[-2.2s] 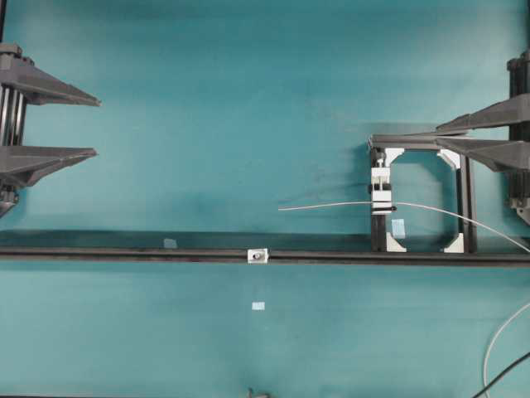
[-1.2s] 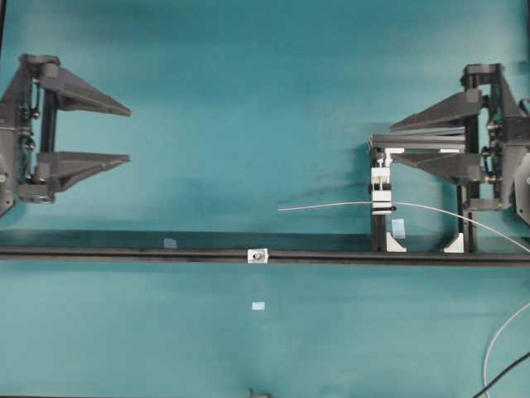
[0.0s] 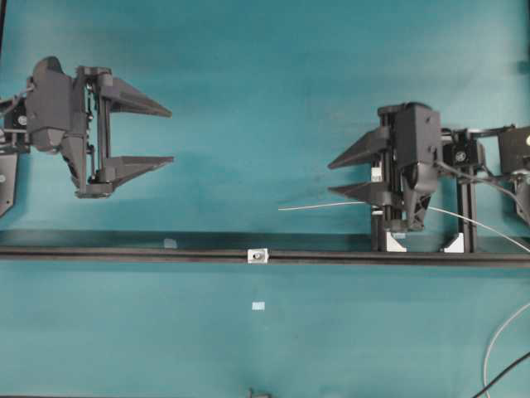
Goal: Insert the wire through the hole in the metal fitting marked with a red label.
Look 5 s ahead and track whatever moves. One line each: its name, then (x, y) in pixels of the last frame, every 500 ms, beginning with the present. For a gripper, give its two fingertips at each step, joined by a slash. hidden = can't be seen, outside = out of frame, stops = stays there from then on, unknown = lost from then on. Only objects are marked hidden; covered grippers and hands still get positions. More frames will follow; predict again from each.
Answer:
thin white wire: (406, 204) (406, 204) (406, 204) (406, 204) (407, 204) (407, 204) (408, 203) (409, 202) (413, 195) stops
robot's left gripper: (171, 120)/(173, 158) (175, 119)/(177, 157) (175, 117)/(177, 155) (175, 116)/(177, 154) (175, 116)/(177, 155) (175, 116)/(177, 155) (175, 115)/(177, 153) (175, 111)/(178, 149) (176, 108)/(179, 147) stops
robot's right gripper: (336, 195)/(338, 163) (328, 201)/(331, 171) (326, 212)/(328, 183) (319, 213)/(322, 186) (322, 207)/(325, 186) (323, 192)/(323, 191) (324, 192)/(324, 190) (326, 185)/(326, 184) (334, 180)/(334, 179) (340, 175)/(340, 174) (341, 178)/(341, 177)

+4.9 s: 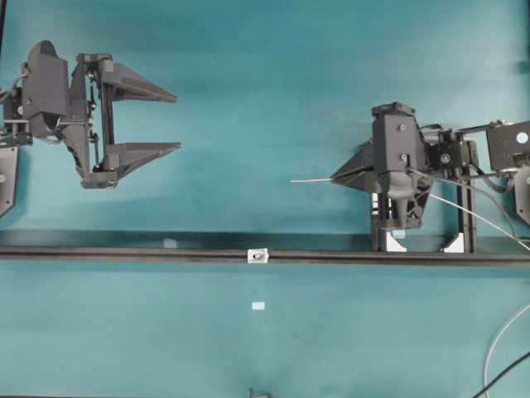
thin white wire: (416, 191) (415, 201) (413, 217) (413, 230) (412, 241) (412, 252) (413, 263) (414, 269) stops
robot's left gripper: (177, 105)/(180, 144) (176, 122)/(177, 162) (178, 154)/(175, 194) (193, 182)/(188, 221) (190, 196)/(183, 233) (198, 209)/(191, 244) (203, 213)/(196, 249) stops
robot's right gripper: (340, 177)/(341, 175) (342, 194)/(342, 192) (344, 215)/(344, 213) (344, 235)/(344, 233) (340, 242)/(340, 241) (333, 249)/(334, 248) (332, 254)/(332, 252) (329, 259)/(329, 257) stops

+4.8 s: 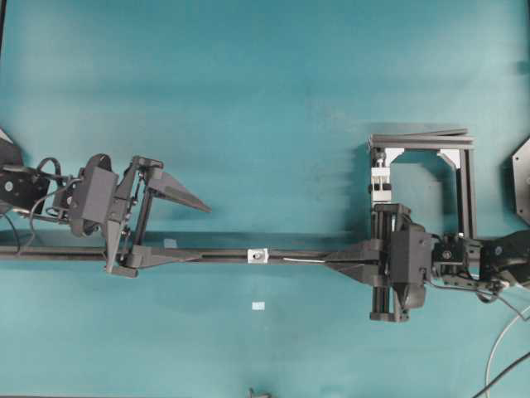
thin white wire: (414, 270) (414, 269) (410, 268) (405, 268) (401, 268) (399, 267) (397, 267) (393, 268) (389, 270) (384, 273) (383, 274)
robot's left gripper: (207, 214)/(199, 250) (207, 214)/(199, 250) (206, 217)/(198, 253) (205, 218)/(198, 254) (205, 218)/(198, 254) (205, 218)/(198, 254) (205, 219)/(197, 254) (206, 219)/(198, 254) (214, 223)/(207, 258) (217, 225)/(210, 260) (228, 231)/(222, 264)
robot's right gripper: (330, 263)/(330, 261) (329, 260)/(329, 259) (324, 261)/(324, 260) (321, 263)/(321, 261) (317, 261)/(317, 260) (314, 259)/(314, 258) (307, 258)/(308, 256) (299, 255)/(300, 253) (288, 256)/(288, 254) (278, 255)/(278, 254) (278, 255)/(278, 254)

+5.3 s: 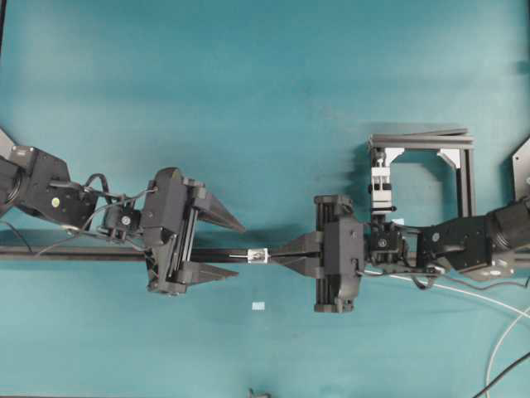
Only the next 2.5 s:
robot's left gripper: (240, 237)/(236, 269) (242, 245)/(238, 277) (239, 260)/(239, 261) stops
robot's right gripper: (278, 255)/(278, 253) (278, 255)/(278, 253) (278, 255)/(278, 253) (277, 255)/(278, 254) (277, 255)/(277, 253) (275, 281)/(279, 226)

